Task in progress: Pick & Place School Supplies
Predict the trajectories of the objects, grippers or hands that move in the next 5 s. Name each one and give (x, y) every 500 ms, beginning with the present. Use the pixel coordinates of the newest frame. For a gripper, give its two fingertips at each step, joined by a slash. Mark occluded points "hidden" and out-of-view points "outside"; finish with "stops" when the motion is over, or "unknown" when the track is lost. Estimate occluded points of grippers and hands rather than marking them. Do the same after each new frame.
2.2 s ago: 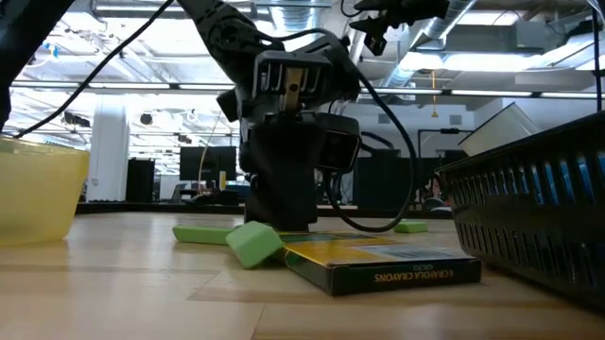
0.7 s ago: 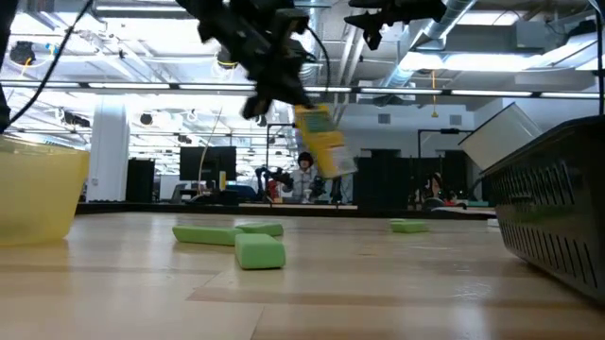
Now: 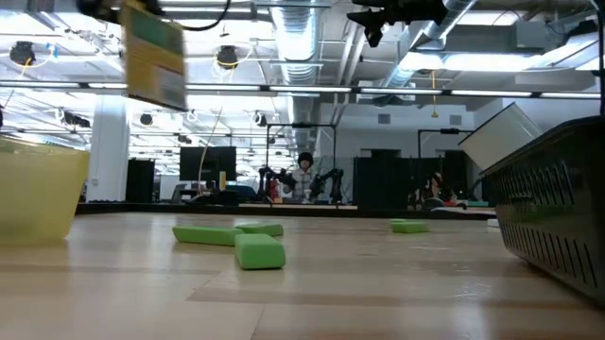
yellow crayon box: (154, 57) (17, 66) hidden hidden hidden hidden hidden hidden hidden hidden hidden
robot's left gripper: (153, 14)/(153, 14) outside outside outside (204, 74)/(217, 58) (274, 123)/(274, 123) (291, 149)/(291, 149) (281, 163)/(281, 163) (258, 191)/(258, 191) (252, 192)/(252, 192) (256, 207)/(256, 207)
robot's right gripper: (352, 1)/(348, 15) outside/(347, 12) outside/(347, 12) outside/(347, 12) outside/(343, 8) outside/(340, 12) outside/(334, 10) stops

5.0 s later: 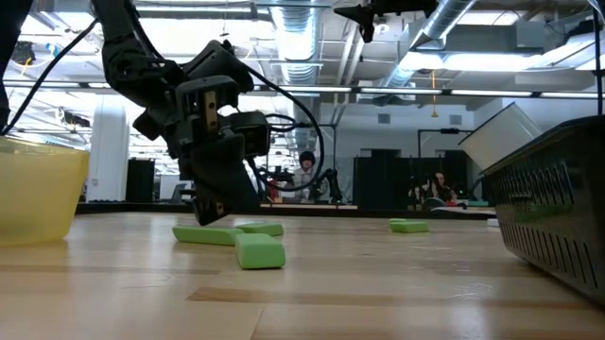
robot's left gripper: (256, 207)/(256, 207) (257, 208)/(257, 208) (255, 219)/(255, 219) (237, 236)/(237, 236) (237, 236)/(237, 236) (265, 210)/(265, 210) (365, 145)/(365, 145) (382, 161)/(382, 161) (275, 195)/(275, 195) (263, 196)/(263, 196) (251, 220)/(251, 220)

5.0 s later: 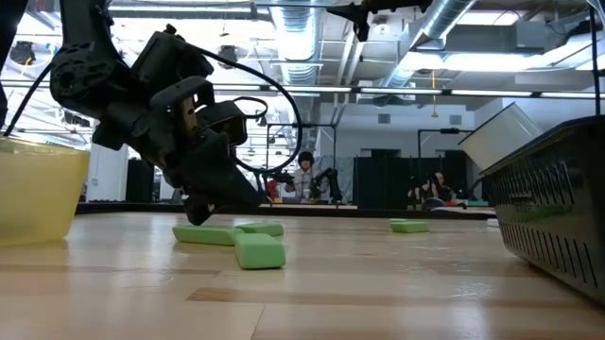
robot's left gripper: (251, 220)/(251, 220) (242, 232)/(242, 232) (231, 250)/(231, 250) (229, 252)/(229, 252) (223, 253)/(223, 253) (217, 253)/(217, 253) (209, 260)/(209, 260) (188, 265)/(188, 265) (88, 250)/(88, 250) (158, 170)/(158, 170) (284, 73)/(286, 62)
robot's right gripper: outside/(327, 9) outside/(327, 9) outside/(326, 6) outside/(326, 6) outside/(326, 6) outside/(326, 6) outside/(324, 3) outside/(324, 3) outside/(325, 5) outside outside

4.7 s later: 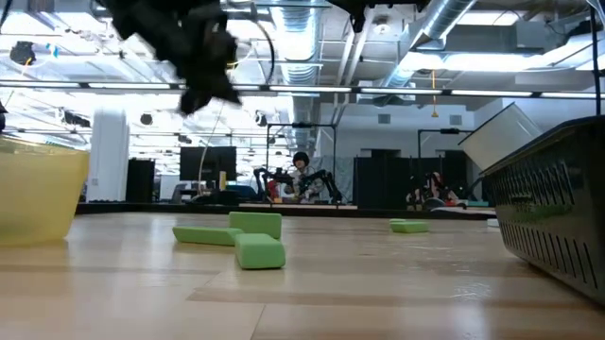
green eraser: (255, 225) (255, 225) (255, 225) (255, 225) (255, 225) (255, 225) (255, 225) (256, 225) (258, 224) (300, 104) (302, 15)
robot's left gripper: (243, 105)/(244, 105) (301, 96)/(304, 78) (278, 134)/(255, 119) (263, 186)/(243, 169) (265, 202)/(250, 185) (261, 210)/(246, 194) (231, 231)/(217, 217) (236, 230)/(224, 218) (237, 225)/(235, 224) (292, 122)/(292, 120) (307, 4)/(307, 2)

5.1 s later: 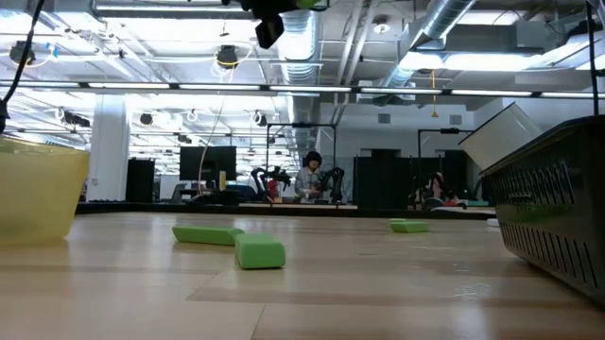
robot's left gripper: (310, 5)/(309, 2) (314, 14)/(314, 12) (286, 32)/(286, 30) (293, 18)/(293, 16) (298, 8)/(298, 6) outside outside outside outside (294, 17)/(295, 3) (263, 66)/(266, 56)
robot's right gripper: outside outside outside/(340, 3) outside/(317, 12) outside/(310, 0) outside outside outside outside outside (367, 30)/(366, 33)

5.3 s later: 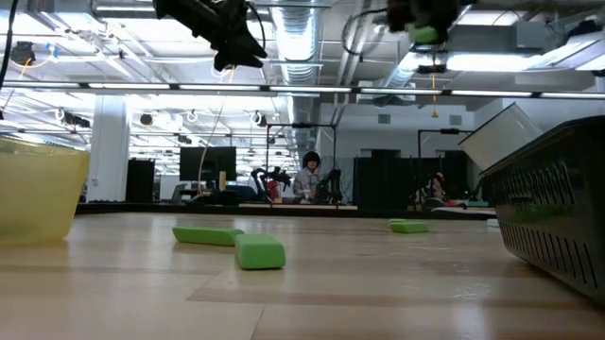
green eraser: (423, 34) (470, 35) (594, 61) hidden hidden hidden hidden hidden hidden hidden hidden
robot's left gripper: (262, 66)/(266, 57) (265, 63)/(267, 55) (268, 60)/(271, 51) (273, 56)/(275, 47) (273, 56)/(275, 47) (272, 58)/(275, 48) (271, 59)/(274, 50) (273, 57)/(276, 48) (280, 49)/(282, 40) (287, 73)/(288, 67) (286, 95)/(286, 95)
robot's right gripper: (418, 30)/(418, 33) (462, 35)/(463, 38) (593, 61)/(596, 65) outside outside outside outside outside (426, 73)/(437, 89) (388, 90)/(389, 91) (395, 166)/(395, 166)

